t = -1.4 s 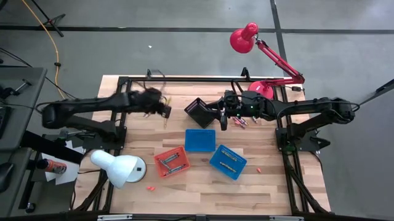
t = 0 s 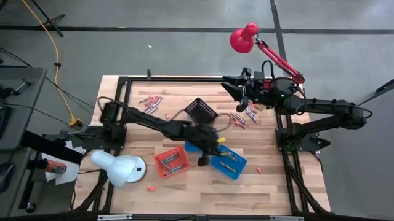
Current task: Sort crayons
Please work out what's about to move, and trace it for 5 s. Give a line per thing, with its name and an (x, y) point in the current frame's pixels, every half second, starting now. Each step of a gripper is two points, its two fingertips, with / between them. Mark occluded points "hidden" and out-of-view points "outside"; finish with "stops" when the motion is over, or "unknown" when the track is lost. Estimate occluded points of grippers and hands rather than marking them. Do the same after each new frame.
robot's left gripper: (221, 155)/(221, 155) (227, 157)/(227, 157) (216, 143)/(214, 149) (195, 106)/(196, 111) (183, 100)/(184, 105) stops
robot's right gripper: (223, 83)/(224, 78) (221, 86)/(222, 81) (221, 86)/(222, 81) (220, 87)/(221, 82) (220, 87)/(221, 82) (231, 109)/(235, 107) (248, 120)/(252, 118) (245, 119)/(250, 117) (244, 122)/(248, 119) (244, 123)/(248, 120) (245, 122)/(246, 121)

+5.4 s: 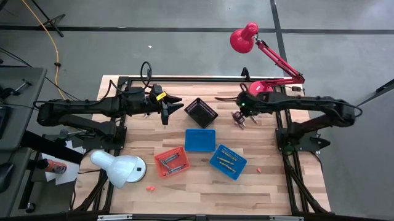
yellow crayon: hidden (214, 93) (212, 101) (223, 151) (226, 161) (227, 159) stops
robot's left gripper: (182, 100)/(184, 104) (182, 99)/(184, 104) (182, 99)/(184, 104) (182, 100)/(184, 104) (182, 100)/(184, 104) (182, 100)/(184, 104) (182, 100)/(184, 104) (182, 100)/(184, 104) (182, 99)/(184, 103) (167, 103)/(171, 106) (159, 121)/(164, 123)
robot's right gripper: (242, 110)/(242, 110) (214, 97)/(214, 97) (214, 101)/(214, 101) (229, 158)/(229, 158) (231, 168)/(231, 168) (233, 164)/(233, 164) (231, 164)/(233, 159) (213, 132)/(215, 126) (203, 105)/(204, 99) (203, 107)/(204, 101) (204, 109)/(205, 103)

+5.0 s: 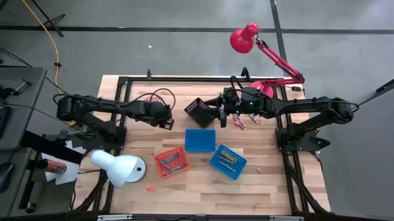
yellow crayon: hidden hidden hidden (164, 101) (177, 98) (181, 98) (188, 101) (195, 104) stops
robot's left gripper: (159, 121)/(164, 123) (160, 124)/(165, 125) (161, 124)/(162, 125) (157, 113)/(158, 113) (179, 100)/(179, 100) (181, 103)/(181, 103) (183, 104)/(183, 104) (195, 109)/(195, 109) stops

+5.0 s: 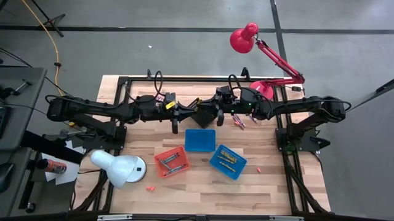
yellow crayon: (198, 105) (210, 125) (222, 145) (229, 157) stops
robot's left gripper: (196, 110)/(196, 111) (172, 99)/(174, 103) (173, 101)/(175, 105) (174, 102)/(176, 105) (174, 102)/(176, 105) (175, 100)/(177, 104) (177, 97)/(179, 101) stops
robot's right gripper: (198, 103)/(198, 103) (211, 122)/(211, 122) (230, 160)/(230, 160) (229, 162)/(229, 162) (228, 163)/(229, 159) (218, 136)/(219, 132) (216, 105)/(218, 100) (230, 115)/(235, 112) (238, 124)/(243, 122) (254, 109)/(258, 108) (259, 108)/(263, 107)

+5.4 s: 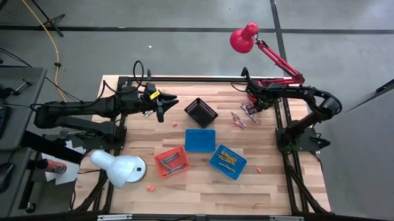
yellow crayon: hidden hidden hidden hidden hidden hidden hidden (215, 95) (213, 109) (225, 161) (225, 165)
robot's right gripper: (260, 109)/(263, 108) (259, 112)/(262, 110) (256, 111)/(259, 109) (255, 110)/(257, 108) (255, 111)/(257, 109) (258, 110)/(258, 110) (248, 109)/(248, 109) (214, 101)/(214, 101) (210, 110)/(210, 110) (231, 168)/(231, 168) (231, 168)/(232, 167)

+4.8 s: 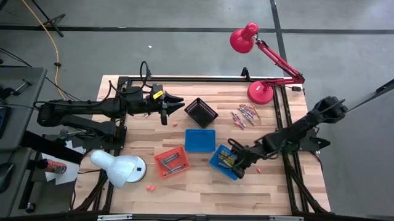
yellow crayon: (256, 112) (256, 112) (256, 112) (256, 112) (256, 112) hidden hidden hidden (220, 95) (210, 109) (212, 142)
robot's right gripper: (232, 168)/(232, 168) (230, 168)/(231, 162) (209, 121)/(211, 113) (210, 109)/(213, 102) (242, 117)/(247, 113) (256, 116)/(262, 113) (258, 118)/(260, 117) (256, 115)/(256, 115) (217, 102)/(217, 102) (209, 108)/(209, 108) (227, 160)/(227, 160)

